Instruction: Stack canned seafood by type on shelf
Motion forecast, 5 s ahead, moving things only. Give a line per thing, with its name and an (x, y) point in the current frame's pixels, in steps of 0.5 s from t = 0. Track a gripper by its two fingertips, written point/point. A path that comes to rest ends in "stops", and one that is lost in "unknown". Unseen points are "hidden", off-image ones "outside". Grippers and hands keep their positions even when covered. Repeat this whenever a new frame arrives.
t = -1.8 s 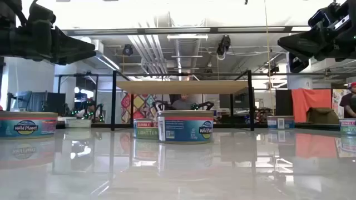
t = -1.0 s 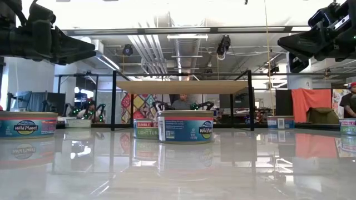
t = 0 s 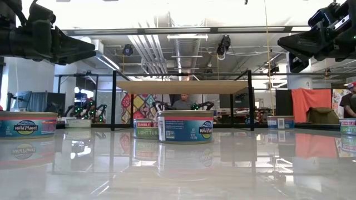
robot's left gripper: (96, 53)/(95, 49) (96, 53)/(95, 49) (96, 53)/(95, 49) (96, 53)/(95, 49) (96, 53)/(95, 49) (96, 53)/(95, 49) (96, 45)/(96, 58) (97, 40)/(85, 20) outside outside (145, 26)/outside
robot's right gripper: (277, 50)/(277, 50) (277, 50)/(277, 50) (276, 36)/(276, 36) (292, 16)/(291, 17) (266, 4)/(266, 4) (207, 66)/(207, 66) (202, 114)/(202, 114) (194, 88)/(194, 88) (201, 56)/(201, 56) outside (240, 70)/(226, 84)

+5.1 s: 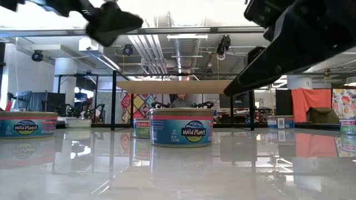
blue Wild Planet can: (182, 128) (180, 128) (179, 128) (181, 126) (181, 125) (191, 84) (203, 32) (210, 66) (213, 73) stops
robot's left gripper: (135, 25)/outside (124, 104)/(109, 94) (137, 128)/(146, 133) (144, 127)/(155, 134) (144, 124)/(157, 130) (138, 71)/(144, 64) (131, 15)/(137, 3) (128, 11)/outside stops
robot's right gripper: (242, 81)/(227, 93) (224, 121)/(213, 118) (205, 131)/(194, 127) (183, 136)/(181, 130) (183, 132)/(182, 131) (210, 46)/(200, 65) (197, 41)/(209, 38) (204, 75)/(219, 77) (206, 83)/(221, 82) (209, 80)/(224, 79) (214, 81)/(227, 81)

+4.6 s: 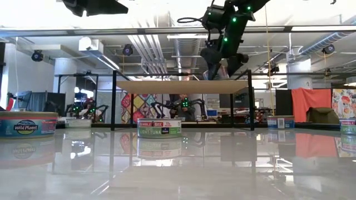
robot's left gripper: (128, 11)/outside (128, 11)/outside (133, 12)/outside (137, 12)/outside stops
robot's right gripper: (211, 82)/(225, 81) (213, 78)/(225, 82) (212, 75)/(224, 80) (211, 74)/(224, 77) (207, 77)/(221, 77) (209, 69)/(224, 72) (203, 72)/(223, 78) (206, 75)/(225, 76) (205, 74)/(224, 76) (206, 77)/(225, 78) (205, 73)/(223, 74)

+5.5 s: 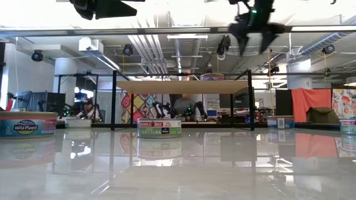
blue Wild Planet can: (281, 122) (281, 122) (281, 122) (281, 122) (281, 122) (281, 122) (283, 122) (285, 123) (287, 123) (288, 123) (290, 123)
robot's right gripper: (243, 57)/(261, 55) (259, 85)/(281, 82) (270, 91)/(284, 85) (290, 109)/(289, 98) (286, 108)/(286, 106) (286, 117)/(286, 117) (285, 115)/(285, 115) (288, 111)/(288, 111) (288, 118)/(288, 118) (295, 112)/(295, 112) (295, 107)/(295, 107)

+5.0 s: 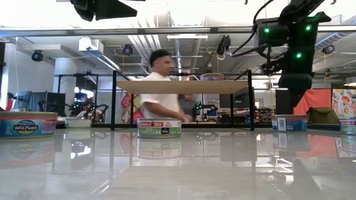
blue Wild Planet can: (290, 123) (290, 123) (283, 124) (276, 124) (268, 125) (258, 125) (248, 126) (240, 126) (240, 126) (236, 126) (230, 126)
robot's left gripper: (137, 13)/outside (137, 13)/outside (138, 12)/outside (138, 12)/outside (152, 32)/(160, 18) (164, 46)/(176, 41) (173, 50)/(177, 43) (186, 76)/(196, 81) (192, 80)/(210, 77) (194, 107)/(213, 110) (194, 109)/(214, 111)
robot's right gripper: (295, 107)/(295, 107) (304, 118)/(304, 118) (289, 119)/(289, 119) (283, 96)/(283, 96) (294, 115)/(294, 115) (272, 128)/(272, 128) (297, 95)/(296, 95) (301, 114)/(287, 111) (279, 115)/(265, 113) (274, 132)/(259, 126) (240, 137)/(237, 130)

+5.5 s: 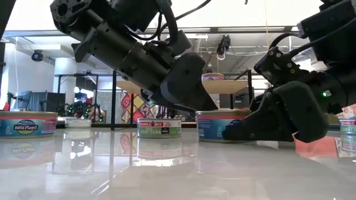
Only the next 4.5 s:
blue Wild Planet can: (224, 126) (225, 123) (225, 120) (221, 101) (216, 79) (215, 69) (216, 72) (216, 70) (214, 70) (210, 70)
robot's left gripper: (193, 111)/(213, 113) (192, 111)/(213, 113) (193, 84)/(215, 81) (173, 36)/(194, 29) (185, 38)/(204, 25) (196, 8)/outside (185, 47)/(195, 41) (195, 52)/(204, 51) (194, 45)/(200, 43) (197, 46)/(200, 45)
robot's right gripper: (225, 132)/(225, 127) (221, 128)/(222, 126) (225, 126)/(224, 123) (227, 54)/(232, 55) (204, 56)/(217, 56) (209, 72)/(223, 72) (211, 76)/(225, 76) (207, 73)/(224, 76) (209, 67)/(227, 70) (200, 74)/(219, 75)

